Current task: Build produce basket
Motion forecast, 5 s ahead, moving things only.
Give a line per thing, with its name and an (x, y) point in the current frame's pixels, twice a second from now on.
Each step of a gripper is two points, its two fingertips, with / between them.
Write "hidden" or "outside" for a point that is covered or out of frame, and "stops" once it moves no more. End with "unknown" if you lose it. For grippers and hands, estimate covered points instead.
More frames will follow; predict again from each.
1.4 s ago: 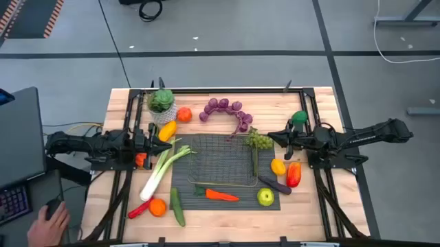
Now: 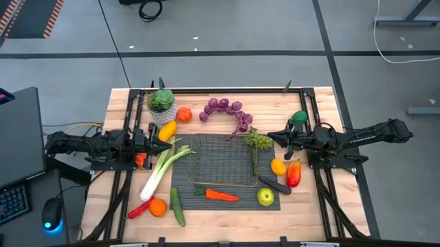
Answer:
robot's left gripper: (173, 146)/(172, 147) (173, 146)/(173, 147) (173, 146)/(173, 147) (157, 124)/(157, 125) (180, 120)/(180, 121) (195, 111)/(195, 112) (192, 113)/(193, 114) (193, 117)/(193, 118) (179, 124)/(183, 132) (173, 130)/(181, 140) (170, 132)/(179, 142)
robot's right gripper: (267, 134)/(267, 133) (267, 134)/(267, 133) (267, 134)/(267, 133) (267, 134)/(267, 133) (270, 127)/(270, 127) (277, 117)/(277, 116) (264, 116)/(264, 115) (245, 121)/(245, 121) (268, 135)/(271, 132) (277, 141)/(285, 131) (290, 152)/(296, 142)

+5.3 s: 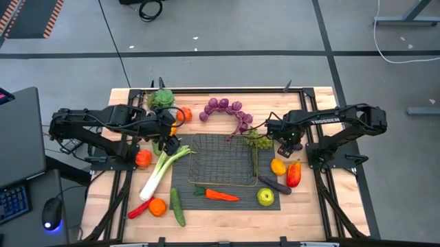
slender purple eggplant: (287, 143) (282, 137) (277, 132) (253, 133) (239, 146) (224, 163) (216, 169) (218, 167) stops
robot's left gripper: (171, 132)/(180, 141) (171, 132)/(180, 141) (171, 132)/(180, 141) (171, 131)/(180, 140) (171, 132)/(180, 140) (171, 139)/(179, 148) (149, 138)/(159, 147) (141, 147)/(153, 154) (133, 154)/(145, 160) (134, 156)/(146, 160) (136, 154)/(149, 156)
robot's right gripper: (289, 150)/(295, 142) (290, 149)/(294, 144) (282, 141)/(285, 138) (248, 137)/(250, 136) (243, 164)/(246, 162) (240, 162)/(246, 157) (241, 163)/(248, 158) (242, 164)/(247, 156) (243, 162)/(246, 152) stops

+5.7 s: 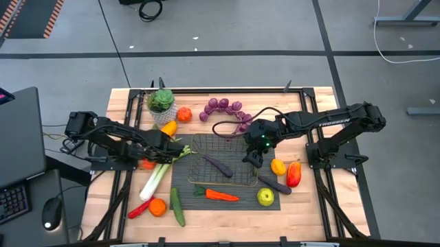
orange bell pepper: (148, 161) (150, 161) (159, 162) (175, 149) (192, 141) (212, 142) (224, 142) (234, 149) (239, 156) (237, 160) (235, 165)
robot's left gripper: (144, 159)/(156, 161) (145, 160)/(156, 162) (155, 159)/(165, 162) (172, 145)/(182, 149) (189, 136)/(198, 141) (214, 133)/(221, 140) (219, 138)/(227, 146) (218, 140)/(227, 148) (218, 141)/(228, 149) (218, 145)/(228, 151) (213, 158)/(221, 167)
robot's right gripper: (243, 161)/(247, 152) (244, 161)/(248, 151) (248, 157)/(252, 149) (251, 142)/(256, 135) (258, 144)/(264, 137) (265, 140)/(271, 135) (266, 139)/(272, 134) (266, 140)/(271, 134) (266, 137)/(271, 130) (267, 142)/(271, 135) (272, 157)/(279, 151)

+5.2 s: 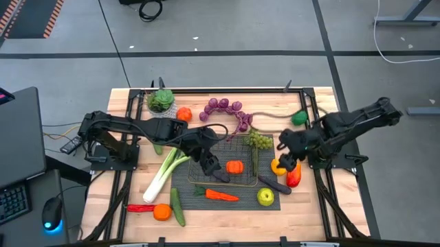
robot's left gripper: (213, 158)/(220, 168) (184, 169)/(189, 181) (171, 173)/(180, 182) (171, 177)/(182, 183) (172, 178)/(183, 184) (179, 180)/(188, 188) (181, 182)/(187, 193) (189, 181)/(195, 190) (194, 160)/(200, 166) (194, 167)/(199, 173) (190, 177)/(194, 184)
robot's right gripper: (278, 169)/(285, 162) (282, 192)/(290, 185) (279, 197)/(287, 189) (276, 197)/(285, 184) (278, 199)/(288, 186) (280, 200)/(291, 188) (270, 205)/(284, 197) (267, 207)/(280, 199) (265, 208)/(276, 198) (263, 203)/(273, 191) (262, 212)/(272, 200)

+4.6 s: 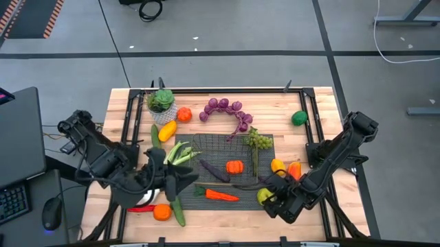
green apple: (265, 197) (260, 201) (260, 201) (259, 203) (257, 204) (257, 204) (257, 204) (257, 203) stops
robot's left gripper: (193, 170)/(198, 176) (189, 178)/(194, 185) (189, 178)/(194, 185) (189, 178)/(194, 185) (189, 178)/(193, 186) (188, 181)/(192, 189) stops
robot's right gripper: (262, 202)/(272, 190) (264, 214)/(274, 202) (264, 213)/(274, 201) (268, 210)/(273, 204) (274, 213)/(276, 210) (278, 211)/(282, 205) (274, 218)/(278, 212) (273, 210)/(277, 204) (273, 202)/(276, 196) (279, 200)/(282, 194) (270, 213)/(276, 206)

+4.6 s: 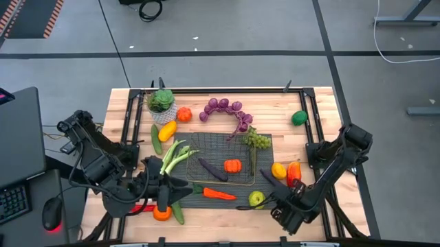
green apple: (257, 200) (257, 200) (257, 200) (257, 200) (257, 200) (259, 201) (261, 205) (251, 201) (231, 177) (230, 159) (231, 153)
robot's left gripper: (188, 183)/(193, 190) (188, 183)/(193, 190) (188, 183)/(192, 190) (188, 184)/(192, 192) (188, 184)/(192, 192) (188, 184)/(192, 192) (188, 184)/(192, 192) (188, 185)/(192, 193) (189, 185)/(192, 194) (187, 182)/(190, 193) (183, 173)/(185, 186)
robot's right gripper: (279, 203)/(283, 197) (268, 215)/(274, 206) (255, 203)/(264, 187) (253, 202)/(262, 188) (254, 204)/(262, 189) (257, 204)/(263, 191) (259, 213)/(263, 199) (253, 222)/(256, 207) (227, 182)/(234, 166) (225, 164)/(234, 150) (228, 159)/(237, 147)

